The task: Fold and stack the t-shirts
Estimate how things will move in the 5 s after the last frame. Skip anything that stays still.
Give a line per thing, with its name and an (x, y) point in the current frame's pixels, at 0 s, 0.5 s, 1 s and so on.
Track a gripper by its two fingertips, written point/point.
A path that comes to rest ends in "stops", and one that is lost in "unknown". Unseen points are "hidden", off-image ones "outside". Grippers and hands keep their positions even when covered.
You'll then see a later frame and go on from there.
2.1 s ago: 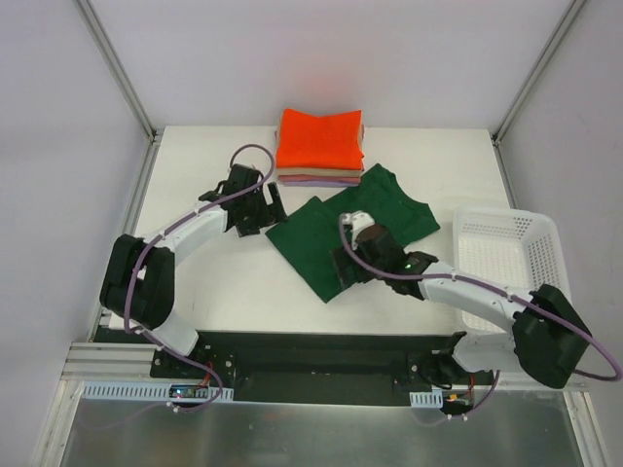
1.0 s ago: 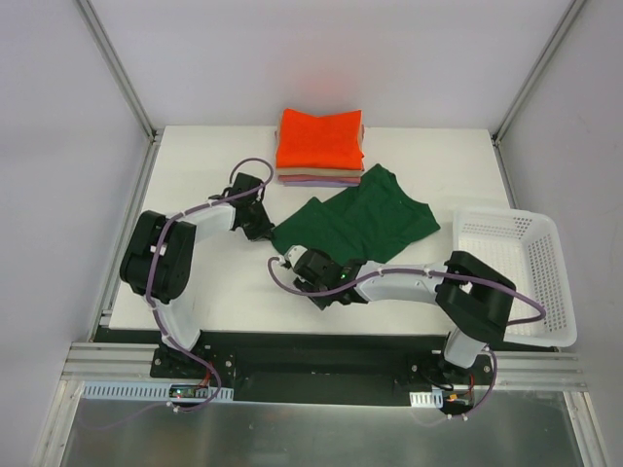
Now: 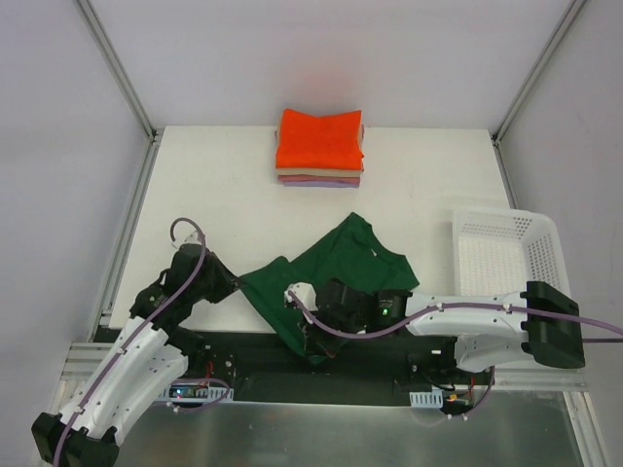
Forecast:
dark green t-shirt: (329, 287) (323, 281) (332, 273) (338, 270) (342, 270) (345, 270) (344, 271) (341, 274) stops
robot's left gripper: (241, 282)/(242, 282) (249, 246)/(249, 246) (295, 214)/(295, 213) (323, 207)/(324, 207) (332, 211)/(339, 210) (319, 210)/(346, 204) (315, 256)/(342, 251) (300, 290)/(328, 284) (282, 232)/(310, 226) (280, 254)/(309, 252) (300, 262)/(307, 263)
robot's right gripper: (305, 354)/(305, 354) (313, 327)/(313, 327) (360, 291)/(360, 291) (380, 279)/(380, 279) (393, 277)/(395, 277) (379, 268)/(409, 269) (358, 277)/(387, 278) (350, 246)/(379, 241) (374, 239)/(405, 240) (373, 262)/(402, 270) (362, 264)/(388, 273)

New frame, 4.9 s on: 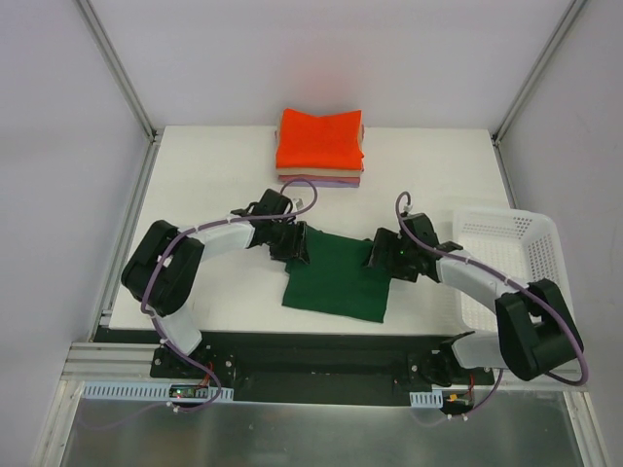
dark green t-shirt: (338, 274) (338, 276) (340, 278) (337, 268) (334, 228) (326, 164) (321, 131) (321, 130) (322, 127) (322, 128) (321, 134)
robot's left gripper: (298, 261)/(309, 262) (306, 265)/(306, 265) (306, 268)/(307, 268) (304, 267)/(305, 267) (301, 211)/(302, 211) (291, 135)/(292, 135) (289, 117)/(290, 117) (290, 120)/(291, 120) (289, 119)/(290, 119) (267, 119)/(292, 117) (260, 117)/(287, 113)
robot's right gripper: (364, 265)/(390, 274) (358, 268)/(384, 275) (366, 275)/(390, 281) (367, 274)/(367, 274) (366, 221)/(366, 221) (360, 147)/(361, 147) (354, 131)/(354, 131) (353, 131)/(353, 131) (352, 124)/(353, 124) (352, 117)/(374, 118) (355, 107)/(382, 110)

